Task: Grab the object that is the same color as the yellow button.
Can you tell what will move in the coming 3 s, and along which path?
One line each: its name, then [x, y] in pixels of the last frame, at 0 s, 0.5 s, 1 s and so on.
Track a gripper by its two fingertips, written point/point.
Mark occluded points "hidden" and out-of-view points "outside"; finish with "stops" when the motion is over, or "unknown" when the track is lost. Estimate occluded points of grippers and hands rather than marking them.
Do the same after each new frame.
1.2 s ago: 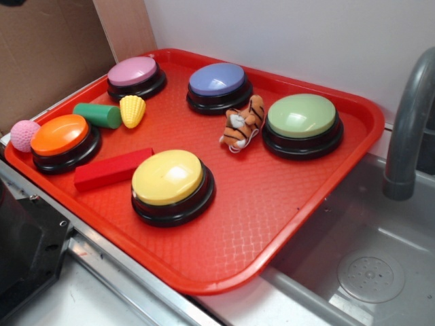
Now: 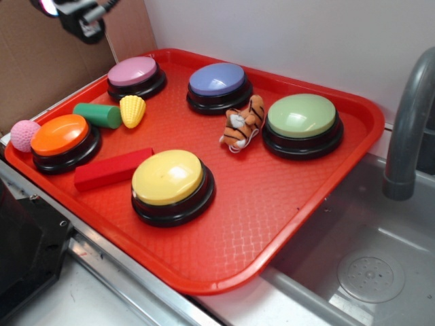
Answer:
yellow toy corn: [133, 111] [133, 111] [132, 111] [131, 114] [125, 111] [113, 91] [111, 62]
green cylinder: [97, 115] [97, 115] [97, 115] [98, 116] [99, 116] [105, 113] [116, 107]
robot's right gripper: [64, 18]/[96, 38] [90, 64]/[127, 82] [116, 98]/[150, 114] [122, 111]/[153, 125] [128, 115]/[152, 127] [116, 80]/[140, 94] [111, 58]/[134, 66]

